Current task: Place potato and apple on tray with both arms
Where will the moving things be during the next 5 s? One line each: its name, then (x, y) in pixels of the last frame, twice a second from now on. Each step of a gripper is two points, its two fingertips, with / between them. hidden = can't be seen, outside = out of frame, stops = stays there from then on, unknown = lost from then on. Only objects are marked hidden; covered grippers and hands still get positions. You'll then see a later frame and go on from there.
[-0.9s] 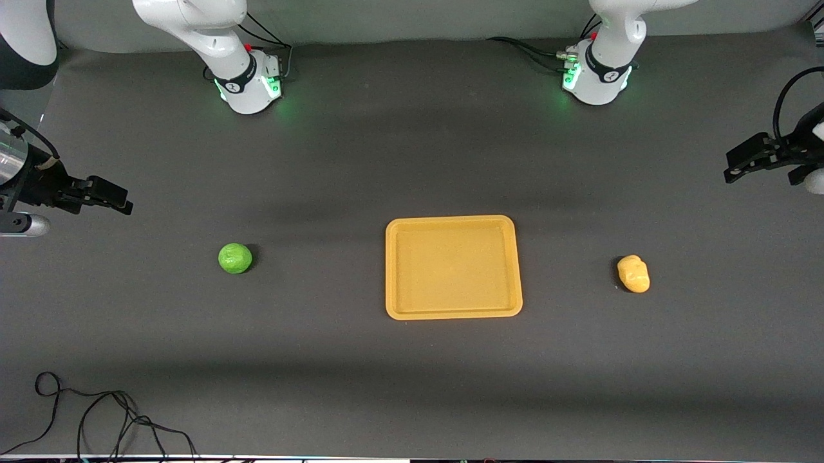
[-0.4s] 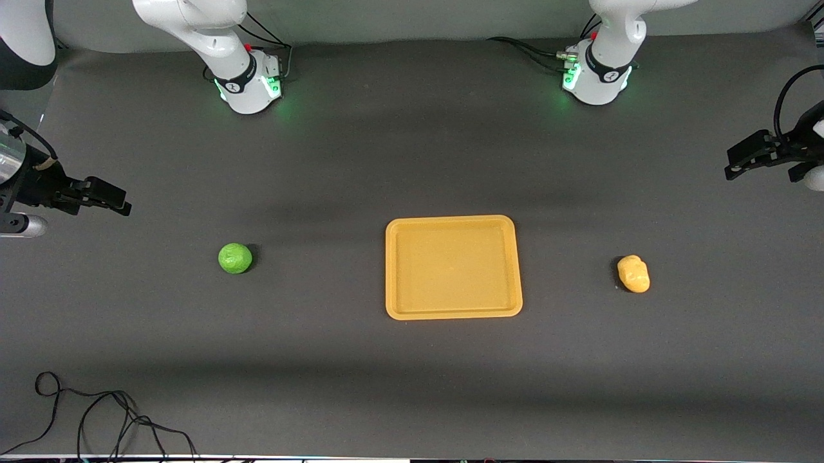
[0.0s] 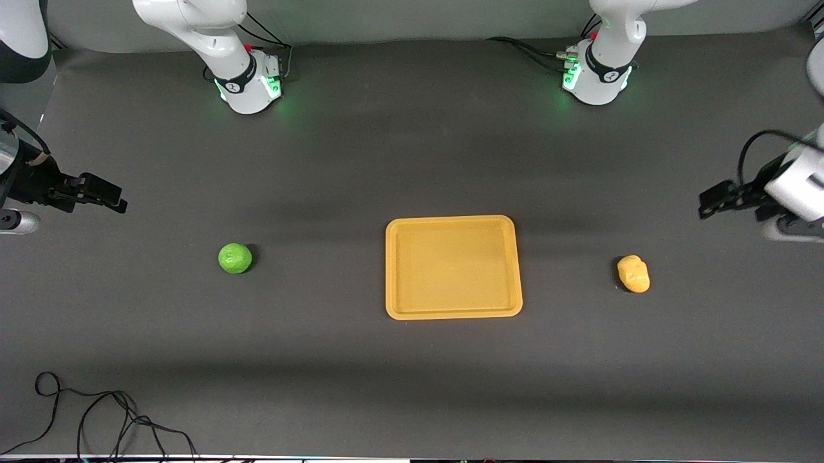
green apple: (234, 258) (234, 258) (234, 258) (234, 258) (234, 258) (233, 260) (229, 263) (259, 270) (327, 276) (397, 278) (431, 277)
yellow potato: (633, 274) (633, 274) (634, 274) (639, 278) (627, 264) (614, 251) hidden hidden hidden (492, 251) (492, 251)
robot's left gripper: (705, 213)/(758, 215) (659, 252)/(701, 254) (628, 269)/(664, 270) (625, 273)/(650, 273) (640, 256)/(667, 257) (549, 240)/(576, 239) (491, 245)/(515, 244) (477, 248)/(508, 247) (506, 253)/(545, 249) (650, 222)/(701, 223) (711, 200)/(765, 200)
robot's right gripper: (76, 208)/(124, 209) (75, 205)/(123, 205) (101, 222)/(146, 223) (165, 249)/(203, 249) (214, 254)/(247, 252) (215, 254)/(247, 251) (213, 262)/(239, 260) (248, 261)/(278, 261) (287, 280)/(318, 282) (386, 272)/(415, 276) (426, 267)/(453, 272)

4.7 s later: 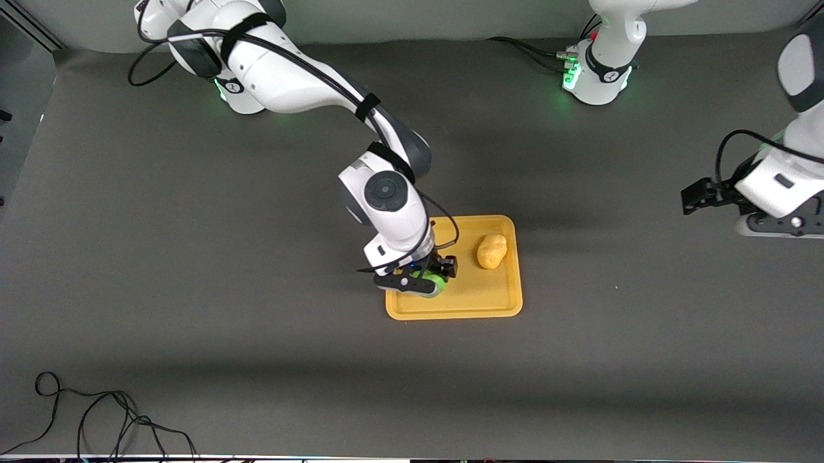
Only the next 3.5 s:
robot's left gripper: (688, 210)/(741, 211) (720, 189)/(775, 188) (727, 183)/(783, 181) (720, 180)/(776, 180) (720, 180)/(776, 180) (713, 182)/(769, 183) (710, 189)/(766, 191) (709, 190)/(764, 191)
robot's right gripper: (416, 274)/(444, 278) (424, 262)/(451, 267) (417, 258)/(444, 264) (409, 259)/(442, 267) (360, 269)/(398, 281) (234, 268)/(276, 278) (107, 217)/(154, 222) (98, 186)/(146, 189)

